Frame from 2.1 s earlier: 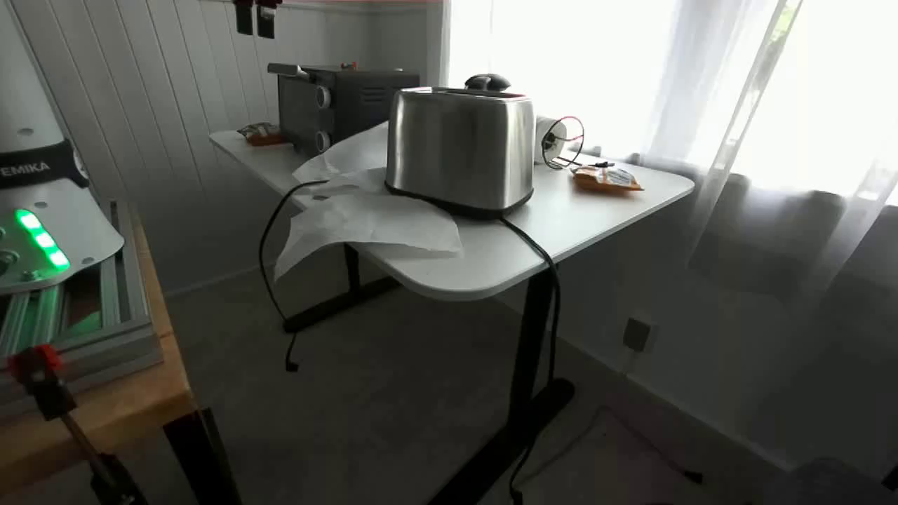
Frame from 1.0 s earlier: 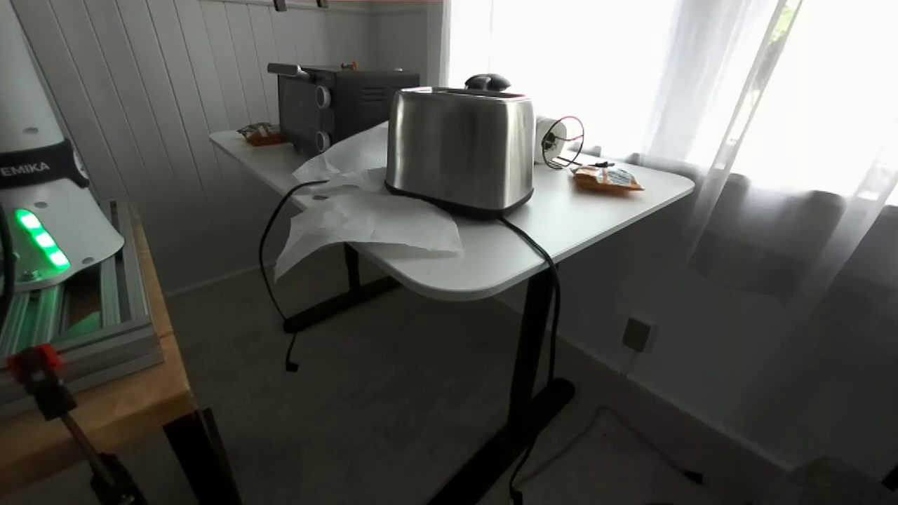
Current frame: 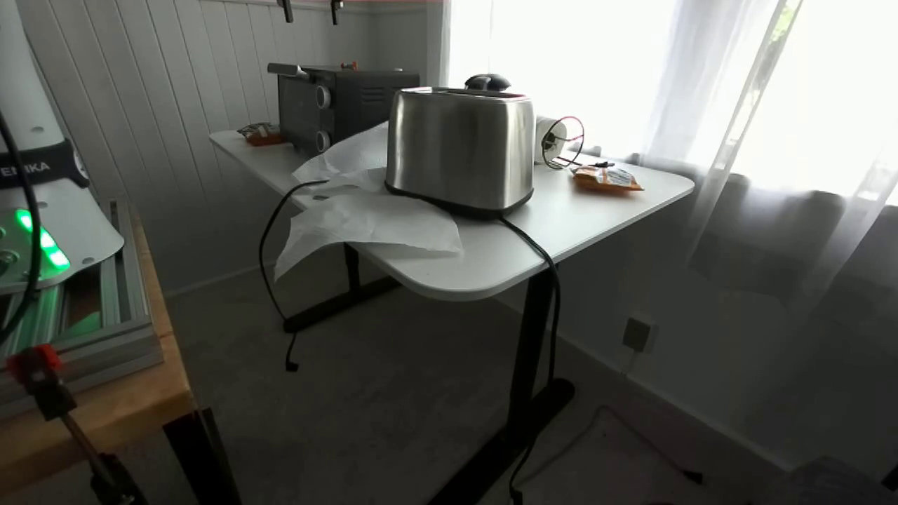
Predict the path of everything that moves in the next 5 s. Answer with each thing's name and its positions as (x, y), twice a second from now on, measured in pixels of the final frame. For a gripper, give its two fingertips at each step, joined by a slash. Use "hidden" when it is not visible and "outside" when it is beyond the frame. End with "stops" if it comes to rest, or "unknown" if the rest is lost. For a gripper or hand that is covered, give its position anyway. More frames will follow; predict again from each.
toaster oven glass door: (293, 109) (293, 109) (293, 109) (293, 109) (293, 109) (290, 110) (287, 110) (283, 111) (280, 112) stops
gripper: (335, 24)/(293, 22) (331, 29)/(287, 27) (307, 44)/(262, 35) (306, 61)/(262, 49) (308, 67)/(265, 55) (304, 73)/(261, 58) (290, 72)/(246, 53) (277, 77)/(233, 51) (271, 83)/(227, 55) (263, 86)/(220, 55) (255, 89)/(212, 55)

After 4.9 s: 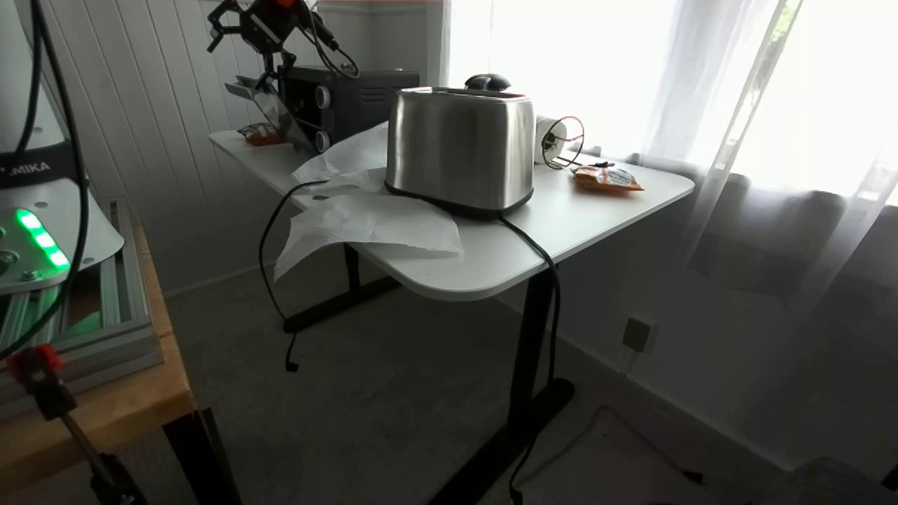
toaster oven glass door: (274, 114) (274, 114) (274, 114) (274, 114) (274, 114) (274, 114) (274, 114) (274, 114) (267, 127) (260, 141) (260, 144)
gripper: (255, 89)/(213, 55) (251, 87)/(209, 52) (240, 85)/(197, 46) (238, 84)/(196, 43) (244, 71)/(199, 33) (267, 69)/(221, 39) (285, 80)/(240, 56) (283, 92)/(239, 68) (268, 95)/(225, 67) (264, 94)/(221, 65) (271, 83)/(228, 56)

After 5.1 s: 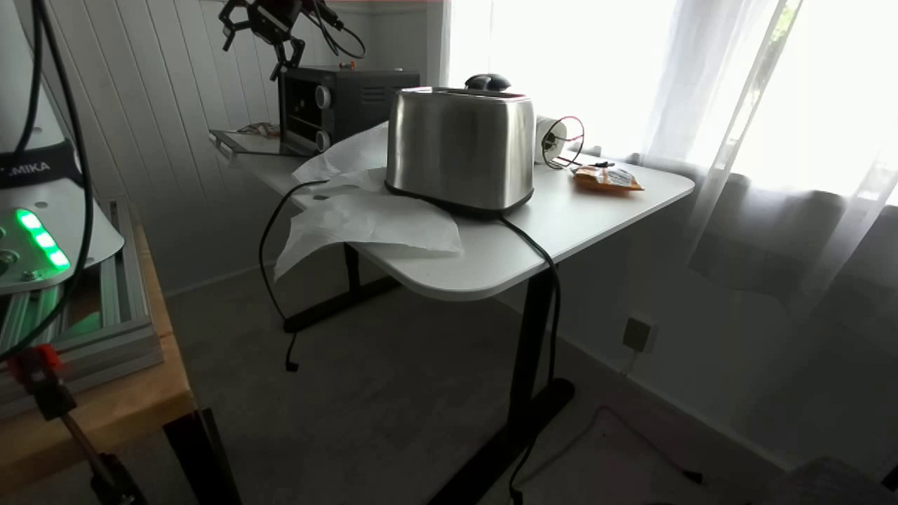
gripper: (272, 80)/(228, 53) (273, 55)/(229, 33) (277, 44)/(233, 28) (278, 47)/(235, 32) (272, 52)/(234, 46) (276, 51)/(245, 53) (279, 75)/(252, 76) (277, 76)/(251, 77) (270, 79)/(244, 80) (264, 93)/(236, 91) (262, 104)/(235, 100)

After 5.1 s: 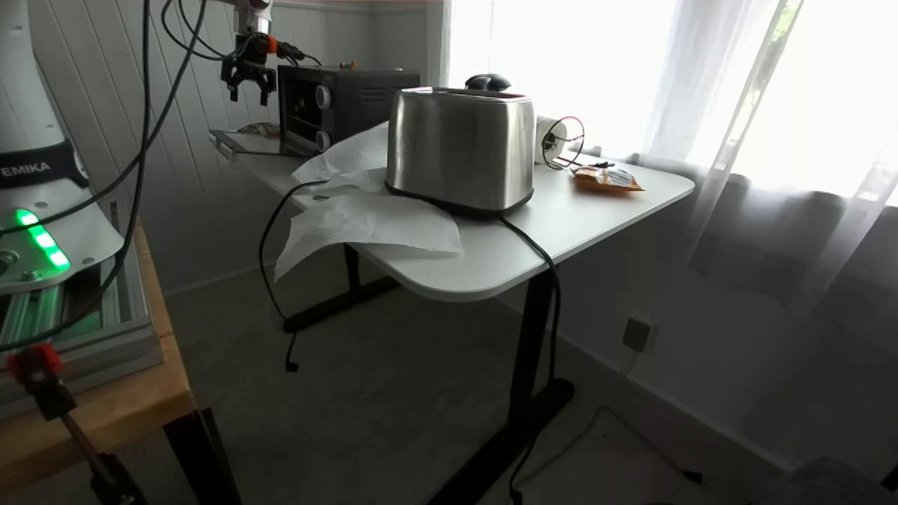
orange snack bag: (262, 135) (262, 135) (262, 135) (262, 135) (262, 135) (262, 135) (262, 135) (261, 132) (259, 120) (259, 100) (255, 80)
gripper: (264, 106)/(236, 102) (267, 114)/(240, 111) (270, 119)/(243, 114) (272, 122)/(245, 117) (272, 122)/(245, 117) (272, 129)/(250, 124) (267, 128)/(258, 127) (262, 127)/(262, 127) (258, 113)/(258, 113) (261, 94)/(261, 94) (254, 70)/(254, 70)

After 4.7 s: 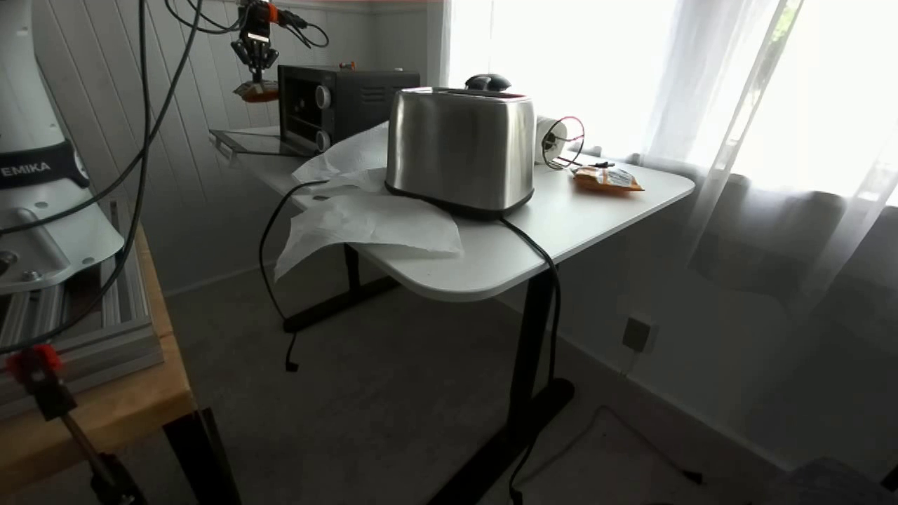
orange snack bag: (258, 91) (252, 70) (240, 59) (233, 55) (233, 57) (225, 60) (212, 62) (211, 76) (212, 87) (218, 91) (243, 105)
gripper: (259, 83)/(258, 83) (249, 62)/(249, 62) (236, 50)/(235, 50) (232, 48)/(231, 48) (232, 49)/(232, 49) (226, 52)/(225, 52) (215, 53)/(215, 53) (217, 66)/(216, 66) (216, 76)/(216, 76) (221, 79)/(221, 79) (248, 95)/(248, 95)

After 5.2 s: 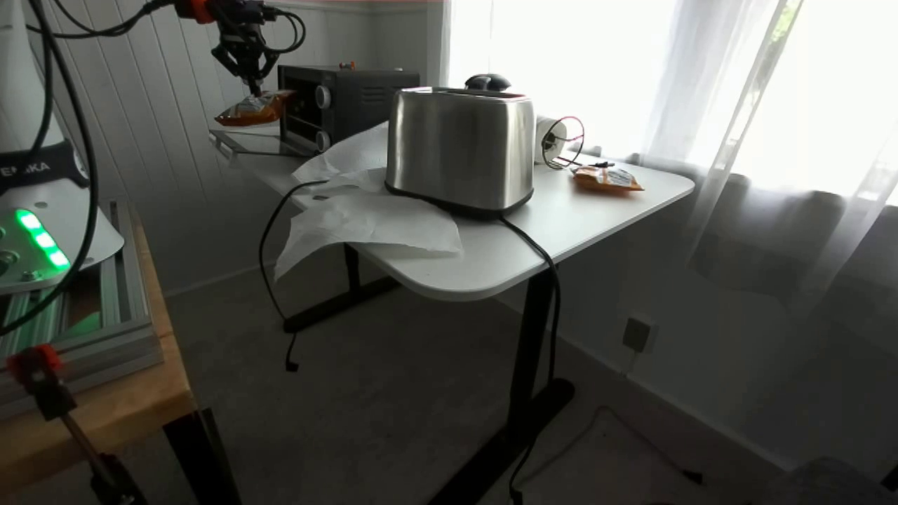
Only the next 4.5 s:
orange snack bag: (253, 111) (274, 110) (280, 104) (281, 104) (287, 108) (293, 113) (299, 117) (302, 122) (302, 126) (302, 130)
gripper: (257, 97)/(257, 97) (276, 95)/(275, 95) (282, 89)/(281, 89) (281, 89)/(281, 89) (288, 91)/(288, 91) (299, 94)/(299, 94) (305, 100)/(305, 100) (308, 104)/(308, 104) (312, 108)/(300, 102) (315, 111)/(286, 101)

